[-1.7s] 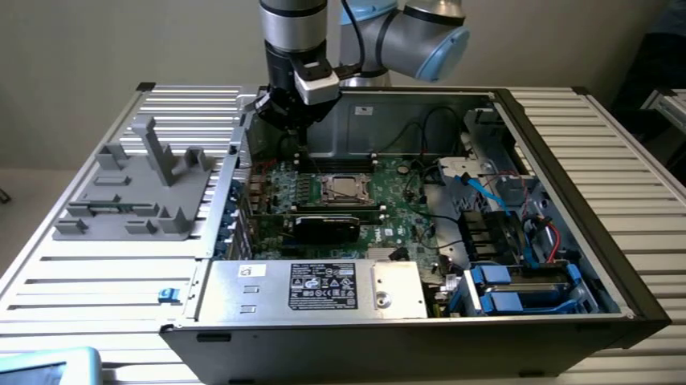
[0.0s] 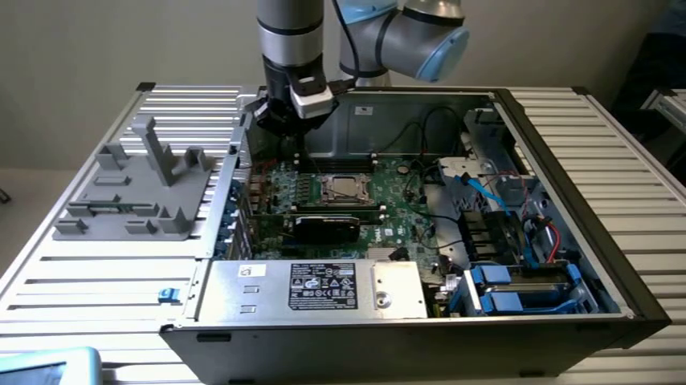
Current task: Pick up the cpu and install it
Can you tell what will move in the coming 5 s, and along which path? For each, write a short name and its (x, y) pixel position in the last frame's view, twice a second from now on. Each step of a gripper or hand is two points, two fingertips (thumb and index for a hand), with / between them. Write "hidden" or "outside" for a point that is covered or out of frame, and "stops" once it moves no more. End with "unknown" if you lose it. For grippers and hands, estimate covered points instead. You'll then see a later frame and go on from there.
metal CPU socket lever: (315, 164) (315, 164) (315, 164) (315, 164) (316, 163) (318, 162) (322, 162) (326, 162) (330, 162) stops
gripper: (299, 147)/(300, 147) (299, 151)/(299, 151) (297, 153)/(298, 153) (297, 152)/(298, 152) (298, 152)/(298, 152) (303, 151)/(303, 151) (310, 150)/(310, 150) (317, 149)/(318, 149) stops

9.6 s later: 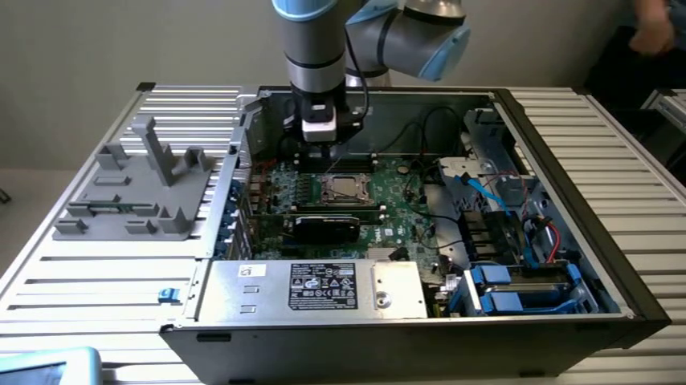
human hand: (631, 45)/(640, 52) outside outside outside outside outside outside (92, 10)/(94, 17) outside outside outside

